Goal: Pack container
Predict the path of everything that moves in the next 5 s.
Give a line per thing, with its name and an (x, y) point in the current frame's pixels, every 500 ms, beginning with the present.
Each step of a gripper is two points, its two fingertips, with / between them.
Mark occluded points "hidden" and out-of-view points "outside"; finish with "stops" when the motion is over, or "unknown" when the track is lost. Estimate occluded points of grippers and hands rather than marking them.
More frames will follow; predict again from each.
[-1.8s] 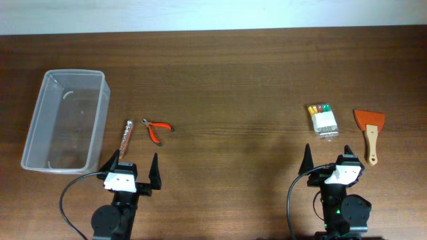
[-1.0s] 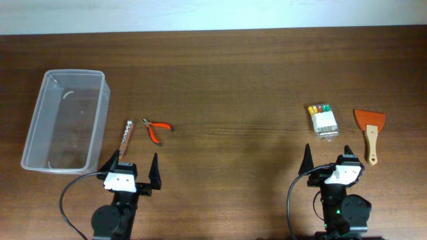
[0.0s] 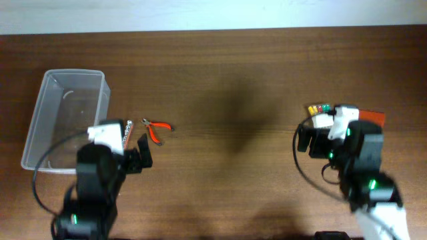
clear plastic container: (67, 121) (67, 121) (67, 121) (67, 121) (67, 121) (67, 121) (67, 121) (67, 121) (69, 114) (125, 61) (227, 96)
robot's left gripper: (107, 139)/(144, 135) (101, 132)/(138, 124) (46, 173)/(54, 135) (56, 187)/(61, 154) (59, 187)/(63, 161) (52, 182)/(56, 155) (58, 182)/(61, 165) (62, 179)/(63, 173) (69, 167)/(69, 167) (75, 101)/(76, 101) (171, 92)/(172, 92)
robot's right gripper: (300, 127)/(333, 129) (303, 114)/(338, 112) (287, 125)/(320, 118) (287, 124)/(320, 117) (287, 124)/(320, 118) (287, 125)/(320, 118) (287, 125)/(320, 118) (287, 126)/(320, 119) (288, 125)/(321, 119) (307, 110)/(343, 108) (338, 109)/(375, 119)

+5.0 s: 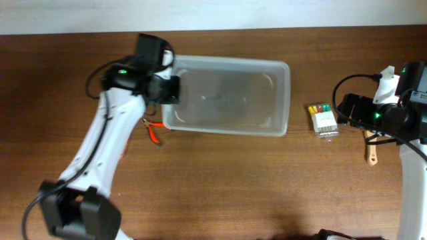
clear plastic container: (227, 96) (225, 117) (220, 120) (220, 121) (224, 122) (224, 123) (217, 123) (218, 123) stops
robot's left gripper: (171, 92)/(172, 92) (175, 114)/(175, 114) (164, 120)/(172, 120) (160, 120)/(175, 121) (169, 118)/(183, 119) (171, 120)/(185, 121) (152, 120)/(166, 119) (165, 121)/(180, 122) (167, 121)/(182, 121) (136, 90)/(172, 90) (64, 107)/(102, 89)
robot's right gripper: (338, 109)/(375, 119) (338, 110)/(374, 119) (338, 110)/(374, 120) (338, 110)/(374, 120) (338, 110)/(374, 120) (338, 110)/(374, 120) (338, 110)/(374, 120) (338, 110)/(374, 120) (338, 110)/(374, 120) (337, 117)/(374, 126) (344, 142)/(385, 156)

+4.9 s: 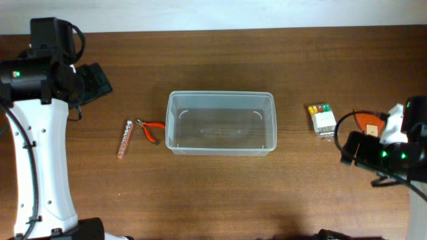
clear pack of colored screwdrivers: (324, 121) (324, 121) (324, 121) (324, 121) (324, 121) (328, 121) (332, 115) (302, 98) (250, 102) (236, 128) (241, 134)
robot's left gripper: (62, 105)/(100, 86) (79, 128)/(115, 112) (79, 121)/(114, 106) (81, 117)/(116, 102) stops
robot's right gripper: (343, 148)/(384, 163) (334, 121)/(369, 122) (312, 119)/(341, 115) (310, 119)/(338, 115) (313, 122)/(340, 120) (317, 122)/(335, 121) (319, 123)/(334, 122) (319, 87)/(335, 84) (227, 111)/(232, 94) (233, 137)/(236, 123) (234, 142)/(242, 116)

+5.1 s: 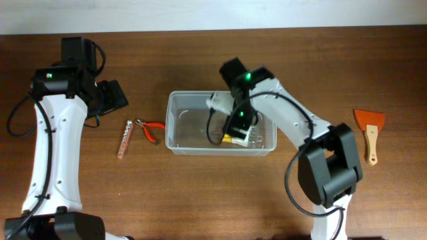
orange scraper with wooden handle: (370, 133) (370, 133) (370, 133) (370, 133) (370, 133) (368, 132) (367, 124) (329, 70) (256, 69) (222, 104) (219, 116)
robot's right gripper: (233, 137)/(243, 110) (367, 68)/(414, 69) (384, 120)/(421, 130) (354, 138)/(386, 143) (352, 145)/(375, 149) (360, 147)/(367, 148) (363, 145)/(365, 145) (364, 70)/(366, 70) (255, 86)/(256, 84) (238, 118)/(238, 117) (236, 126)/(238, 117)

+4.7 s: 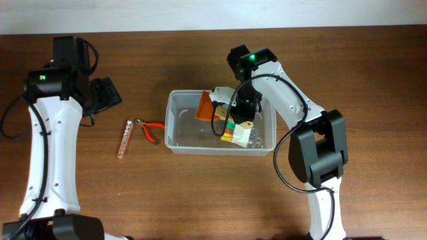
orange socket rail: (125, 139) (125, 139) (125, 139) (125, 139) (125, 139) (125, 139) (127, 140) (117, 89) (197, 89) (198, 129) (183, 129)
orange scraper with wooden handle: (220, 112) (219, 119) (218, 125) stops
robot's left gripper: (75, 115)/(110, 99) (75, 116)/(110, 99) (75, 126)/(114, 119) (101, 144)/(133, 148) (112, 145)/(140, 152) (121, 147)/(134, 151) (126, 149)/(129, 149) (118, 94)/(122, 94) (188, 90)/(190, 94) (190, 127)/(194, 134) (185, 104)/(192, 115)
robot's right gripper: (237, 123)/(238, 119) (238, 127)/(242, 113) (309, 58)/(345, 33) (349, 57)/(388, 47) stops

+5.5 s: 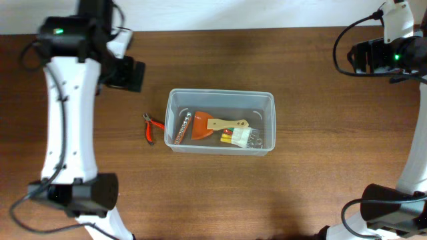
red-handled pliers: (153, 128) (153, 128) (153, 128) (153, 128) (153, 128) (148, 130) (142, 127) (138, 117) (142, 77) (189, 98) (202, 123)
robot's left gripper: (102, 77)/(140, 83) (95, 120)/(134, 118) (110, 129)/(141, 123) (122, 133)/(151, 126) (125, 137)/(153, 130) (130, 138)/(146, 134) (136, 136)/(140, 136) (136, 136)/(138, 135) (140, 72)/(142, 73) (198, 83)/(198, 86) (203, 113)/(202, 116)

